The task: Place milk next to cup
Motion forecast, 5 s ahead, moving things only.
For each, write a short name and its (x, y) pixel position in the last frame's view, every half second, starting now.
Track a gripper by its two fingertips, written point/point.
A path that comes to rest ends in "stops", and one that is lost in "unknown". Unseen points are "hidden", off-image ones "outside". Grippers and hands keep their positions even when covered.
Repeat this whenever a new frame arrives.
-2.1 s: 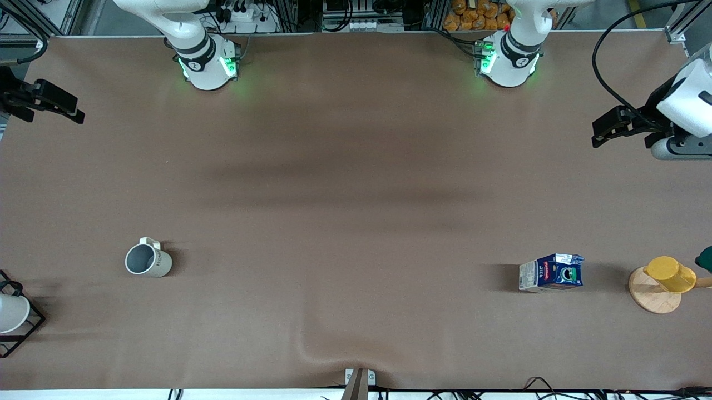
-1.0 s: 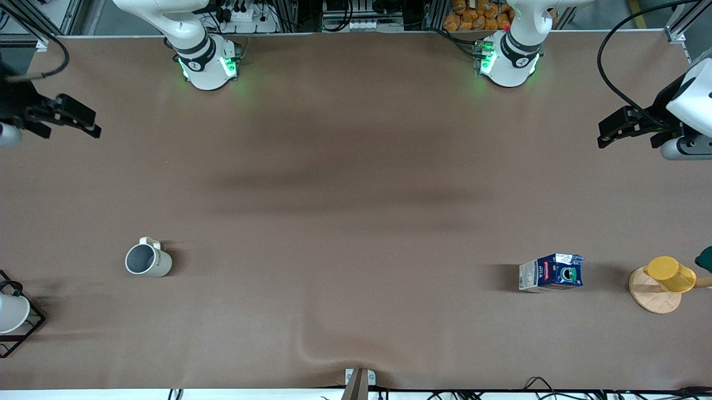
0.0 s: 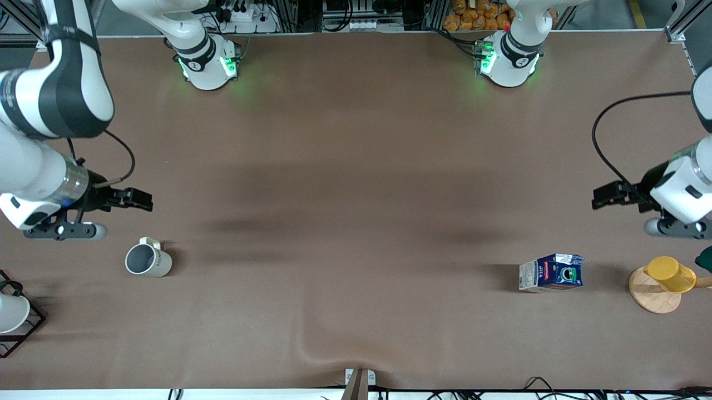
grey mug: (148, 259) (148, 259) (148, 259) (148, 259) (150, 259) (166, 258) (205, 252) (277, 229) (327, 204) (343, 202) (341, 211)
blue and white milk carton: (551, 272) (551, 272) (551, 272) (551, 272) (551, 272) (551, 272) (551, 272) (553, 274) (558, 273) (568, 268) (572, 258)
robot's left gripper: (594, 207)/(637, 210) (574, 254)/(614, 257) (552, 266)/(588, 271) (550, 269)/(586, 273) (549, 269)/(585, 273) (549, 272)/(584, 276) (552, 273)/(576, 276) (555, 274)/(574, 276) (562, 271)/(581, 273) (574, 265)/(595, 268) (578, 255)/(600, 258)
robot's right gripper: (111, 208)/(149, 208) (125, 242)/(159, 243) (139, 251)/(171, 252) (149, 257)/(174, 258) (161, 260)/(164, 260) (167, 258)/(168, 258) (210, 253)/(211, 252) (285, 224)/(286, 224) (328, 198)/(329, 198) (348, 202)/(349, 201) (349, 210)/(350, 210)

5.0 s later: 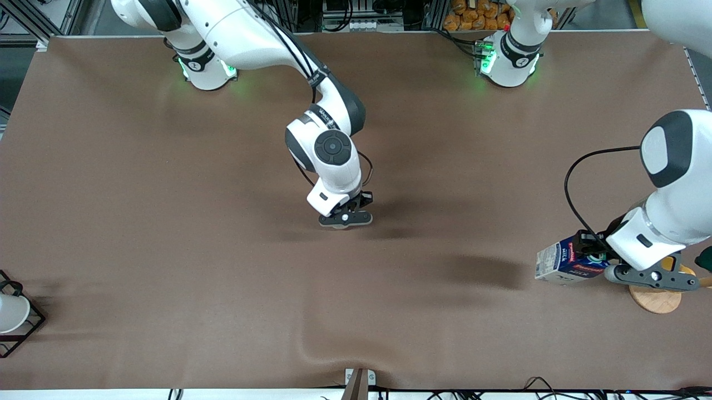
blue and white milk carton: (572, 259) (565, 248) (540, 230) (493, 206) (448, 195) (417, 198) (387, 200) (376, 199) (371, 195) stops
robot's left gripper: (578, 255)/(599, 258) (575, 242)/(597, 246) (551, 222)/(573, 228) (499, 197)/(520, 203) (437, 174)/(456, 183) (399, 176)/(415, 186) (376, 185)/(389, 196) (368, 181)/(379, 193) (363, 178)/(373, 191) (359, 183)/(369, 195) (355, 177)/(373, 200)
robot's right gripper: (349, 209)/(350, 209) (347, 213)/(351, 213) (333, 211)/(360, 210) (281, 200)/(319, 201) (175, 182)/(216, 185) (74, 149)/(120, 153) (41, 133)/(88, 138) (27, 127)/(75, 129) stops

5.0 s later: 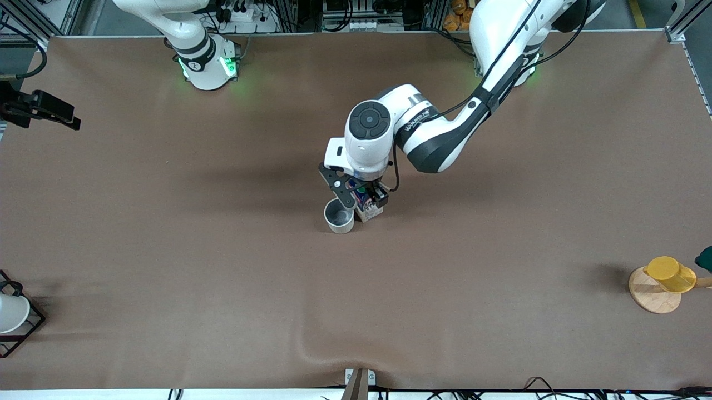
robot's left gripper: (356, 177)/(372, 200) (356, 170)/(377, 197) (445, 161)/(484, 185) (567, 188)/(613, 198) (578, 174)/(625, 176) (594, 150)/(642, 148) (590, 137)/(638, 134) stops
robot's right gripper: (31, 123)/(78, 125) (32, 124)/(78, 125) (31, 124)/(78, 125) (26, 125)/(73, 127) (16, 126)/(62, 128) stops

